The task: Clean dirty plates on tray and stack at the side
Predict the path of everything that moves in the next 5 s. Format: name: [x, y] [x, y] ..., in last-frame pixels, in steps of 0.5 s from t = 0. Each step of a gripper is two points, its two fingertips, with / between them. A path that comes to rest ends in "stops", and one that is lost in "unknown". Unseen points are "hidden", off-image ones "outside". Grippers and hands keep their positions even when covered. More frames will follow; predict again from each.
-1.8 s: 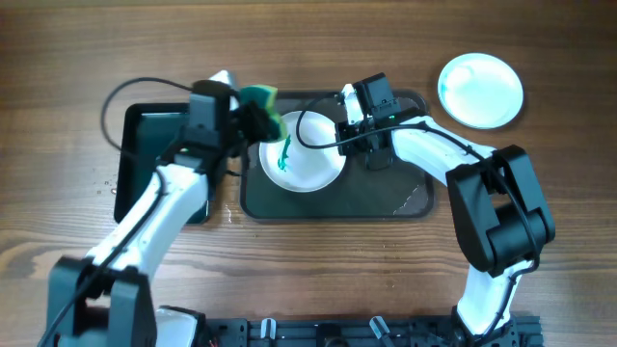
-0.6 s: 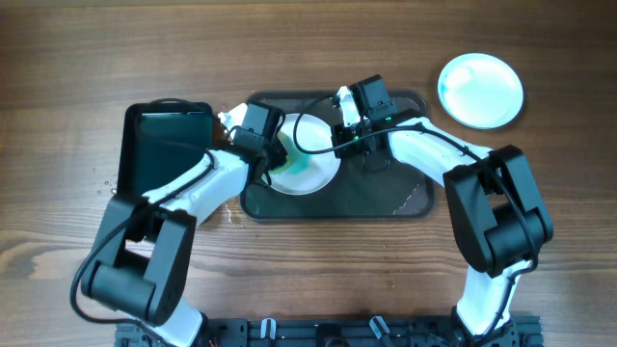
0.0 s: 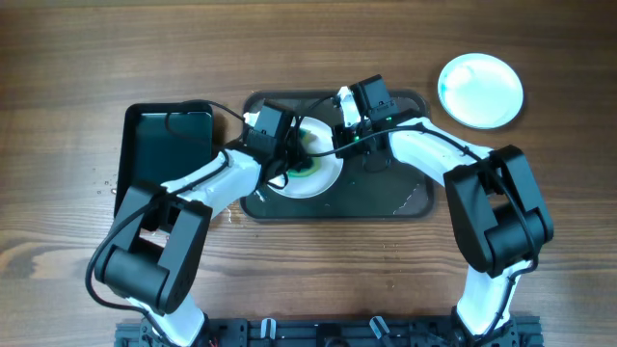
white plate: [301, 157] [306, 150] [310, 143] [315, 136] [324, 112] [325, 95] [327, 83] [398, 66] [493, 65] [483, 88] [482, 91]
green and yellow sponge: [302, 154] [258, 156] [214, 158] [171, 160] [177, 160] [172, 159] stops
robot's left gripper: [297, 153]/[297, 153] [257, 154]/[257, 154] [220, 134]/[220, 134] [162, 158]/[162, 158] [170, 159]/[173, 156] [144, 155]/[170, 119] [139, 151]/[167, 114] stops
robot's right gripper: [335, 143]/[335, 143] [332, 144]/[333, 143] [339, 136]/[339, 136] [349, 111]/[350, 111] [353, 80]/[354, 80] [325, 66]/[325, 66] [309, 92]/[309, 92] [448, 32]/[449, 32] [531, 92]/[531, 92] [498, 98]/[516, 127] [425, 90]/[465, 113]

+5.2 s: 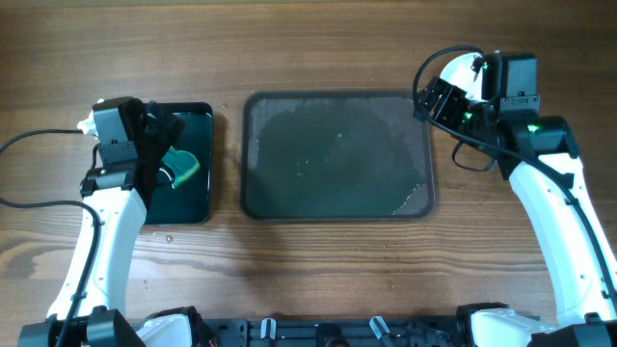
robot's left gripper: [139, 151]/[167, 114] [139, 151]/[167, 114] [139, 151]/[167, 114] [139, 151]/[167, 114] [139, 151]/[167, 114] [139, 151]/[167, 114] [142, 165]/[172, 129] [153, 195]/[190, 175] [150, 191]/[195, 181] [156, 188]/[201, 181] [156, 188]/[201, 181]
robot's right gripper: [418, 97]/[459, 119] [409, 116]/[454, 124] [421, 157]/[469, 148] [432, 176]/[483, 165] [427, 183]/[476, 174] stops

